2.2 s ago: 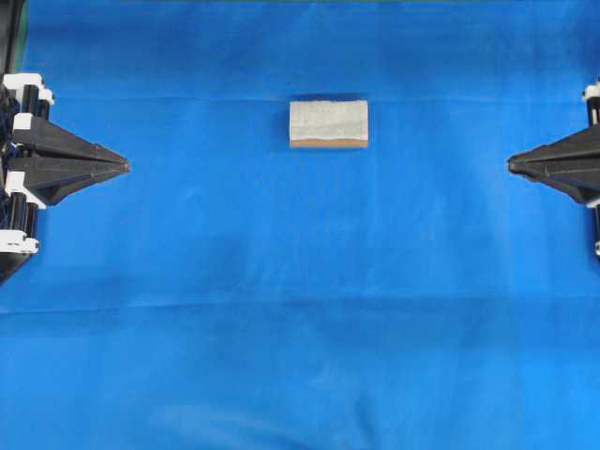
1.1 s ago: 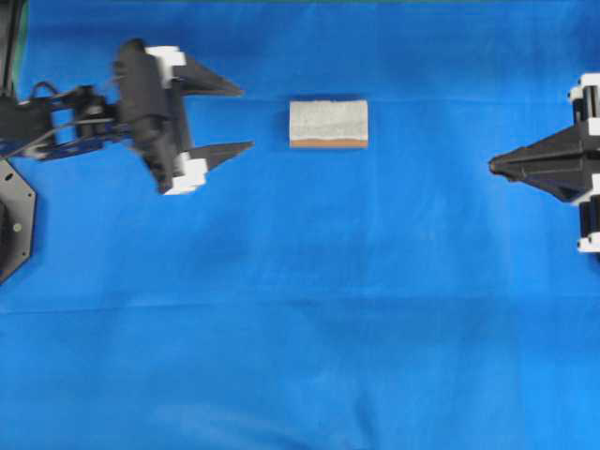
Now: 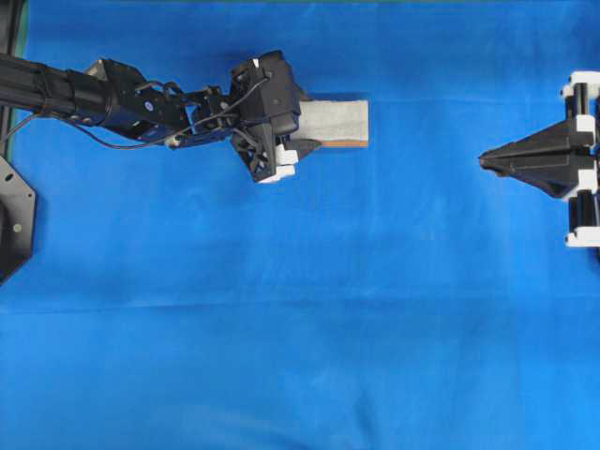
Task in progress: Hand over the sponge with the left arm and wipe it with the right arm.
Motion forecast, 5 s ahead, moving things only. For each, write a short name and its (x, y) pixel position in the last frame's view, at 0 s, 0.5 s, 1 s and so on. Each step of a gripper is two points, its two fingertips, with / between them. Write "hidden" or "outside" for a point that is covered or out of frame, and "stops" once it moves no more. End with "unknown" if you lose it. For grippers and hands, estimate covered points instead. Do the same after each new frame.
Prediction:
grey and orange sponge: (328, 124) (321, 130) (319, 170) (315, 192) (314, 189) (313, 188) (313, 188) (311, 190) (320, 190) (327, 189) (323, 204)
robot's left gripper: (311, 99)/(321, 145) (304, 107)/(310, 133) (305, 160)/(308, 190) (299, 175)/(302, 205) (298, 170)/(302, 201) (299, 170)/(302, 201) (298, 171)/(302, 199) (301, 173)/(303, 197) (277, 152)/(282, 212) (208, 142)/(210, 206) (206, 141)/(208, 205)
robot's right gripper: (488, 172)/(488, 151) (486, 167)/(486, 146) (479, 143)/(481, 123) (464, 156)/(465, 136) (379, 214)/(380, 143) (323, 216)/(328, 150) (318, 220)/(324, 156) (324, 201)/(325, 176) (332, 202)/(333, 177) (346, 200)/(347, 175) (333, 212)/(335, 189)

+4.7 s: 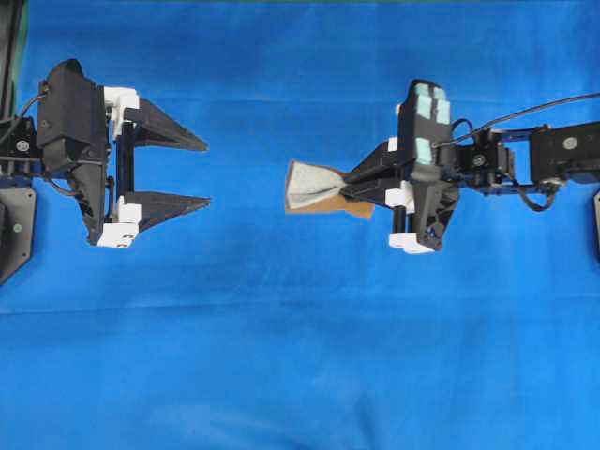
grey and orange sponge: (328, 189) (322, 207) (323, 200) (328, 174) (327, 198) (326, 236) (335, 186) (335, 163) (328, 246) (329, 236) (333, 185)
robot's right gripper: (344, 201)/(345, 175) (332, 224)/(333, 202) (333, 225)/(335, 203) (341, 167)/(345, 146) (337, 210)/(340, 188) (343, 282)/(342, 259) (348, 181)/(350, 159) (349, 160)/(352, 139) (345, 275)/(344, 252) (342, 240)/(343, 218) (344, 189)/(346, 168)

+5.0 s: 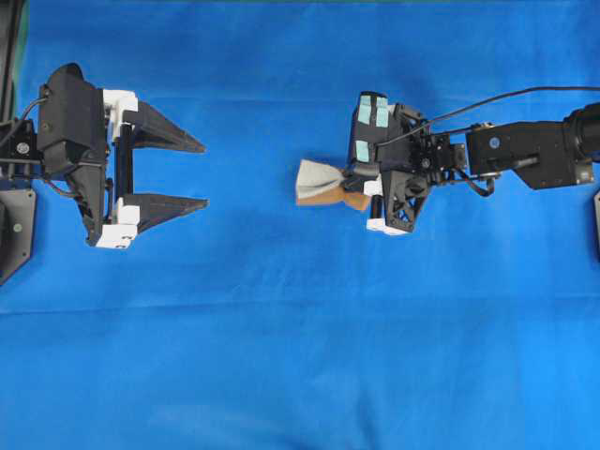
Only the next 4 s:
robot's left gripper: (203, 143)/(206, 207) (203, 144)/(206, 207) (203, 144)/(205, 207) (202, 140)/(205, 203) (202, 139)/(205, 202) (157, 131)/(158, 197) (92, 135)/(89, 204) (91, 145)/(89, 210) (90, 145)/(88, 210)
robot's right gripper: (344, 189)/(346, 168) (343, 194)/(345, 173) (339, 217)/(344, 160) (343, 203)/(349, 140) (350, 195)/(357, 128) (395, 190)/(403, 118) (508, 196)/(513, 122) (528, 207)/(530, 136) (528, 207)/(530, 136)

